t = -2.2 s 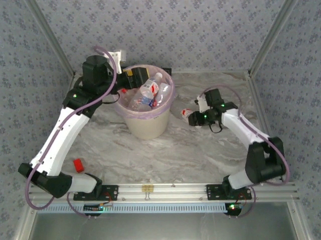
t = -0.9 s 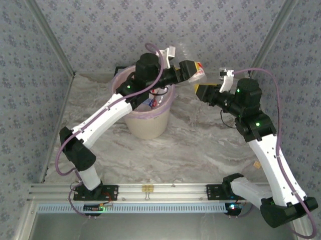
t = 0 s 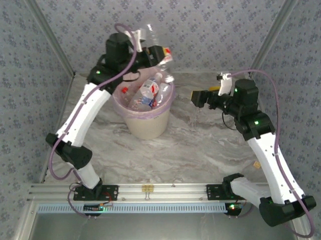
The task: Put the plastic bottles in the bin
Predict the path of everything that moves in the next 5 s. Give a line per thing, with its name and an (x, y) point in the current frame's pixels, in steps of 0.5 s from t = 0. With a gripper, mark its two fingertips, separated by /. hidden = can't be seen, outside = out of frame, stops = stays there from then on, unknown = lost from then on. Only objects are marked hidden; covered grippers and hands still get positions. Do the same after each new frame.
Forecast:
clear bottle with white cap and red-white label: (160, 53) (133, 63) (128, 77) (128, 85) (129, 89) (130, 93) (132, 97) (133, 100) (134, 101) (134, 102) (135, 104)
robot's left gripper: (158, 54)/(165, 52) (126, 65)/(135, 65) (124, 80)/(132, 82) (123, 77)/(137, 80) (134, 71)/(141, 73) (121, 64)/(128, 66) (128, 69)/(128, 69) (137, 73)/(137, 73) (142, 82)/(143, 82) (132, 67)/(140, 68) (133, 93)/(135, 94)
robot's right gripper: (193, 92)/(209, 89) (197, 104)/(214, 102) (198, 107)/(214, 105) (197, 108)/(213, 106) (196, 108)/(212, 107) (195, 109)/(211, 108) (194, 109)/(210, 108) (193, 110)/(209, 109) (193, 110)/(208, 109) (191, 107)/(207, 105) (189, 106)/(206, 104)

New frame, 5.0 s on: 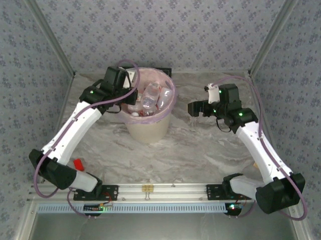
cola bottle with red cap: hidden hidden hidden hidden hidden hidden hidden (192, 81) (194, 77) (196, 73) (186, 69)
robot's left gripper: (133, 94)/(135, 94) (133, 91)/(135, 91) (133, 80)/(140, 81) (143, 90)/(150, 91) (139, 96)/(147, 97) (123, 79)/(133, 80) (127, 77)/(137, 77) (143, 68)/(157, 63) (177, 63)/(192, 56) (192, 73)/(206, 67) (194, 73)/(203, 69)
robot's right gripper: (189, 106)/(206, 104) (189, 102)/(206, 98) (183, 102)/(192, 93) (173, 99)/(180, 88) (170, 103)/(175, 95) (173, 104)/(176, 98) (191, 103)/(195, 98) (210, 93)/(219, 91) (210, 91)/(219, 90) (203, 93)/(212, 91) (202, 93)/(211, 91)

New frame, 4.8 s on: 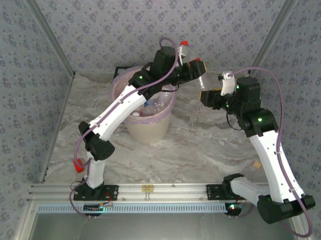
cola bottle with red cap: (197, 70) (170, 68) (145, 69) (129, 79) (129, 83) (133, 85) (135, 87) (136, 88) (137, 90) (136, 88) (133, 82)
robot's left gripper: (193, 74)/(204, 69) (187, 71)/(196, 67) (135, 70)/(143, 66) (120, 84)/(129, 83) (116, 83)/(131, 82) (118, 78)/(128, 79) (131, 79)/(141, 82) (129, 87)/(140, 93) (121, 83)/(136, 92) (126, 90)/(138, 98) (122, 88)/(132, 91)
robot's right gripper: (202, 93)/(211, 91) (197, 93)/(215, 90) (199, 92)/(217, 90) (198, 97)/(216, 94) (198, 98)/(216, 95) (197, 99)/(214, 96) (197, 99)/(214, 96) (196, 99)/(213, 96) (194, 100)/(211, 97) stops

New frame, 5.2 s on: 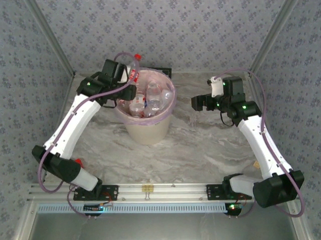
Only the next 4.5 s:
cola bottle with red cap: (131, 79) (136, 79) (137, 83) stops
robot's left gripper: (121, 90)/(132, 92) (121, 90)/(138, 93) (119, 81)/(135, 86) (131, 88)/(144, 91) (125, 85)/(142, 89) (79, 87)/(103, 87) (66, 120)/(86, 112) (81, 120)/(98, 115) (90, 118)/(107, 116) (90, 117)/(107, 115)
robot's right gripper: (194, 100)/(211, 97) (193, 101)/(210, 97) (191, 102)/(208, 98) (189, 102)/(206, 98) (188, 102)/(205, 98) (196, 97)/(215, 94) (216, 115)/(234, 118) (217, 114)/(234, 116) stops

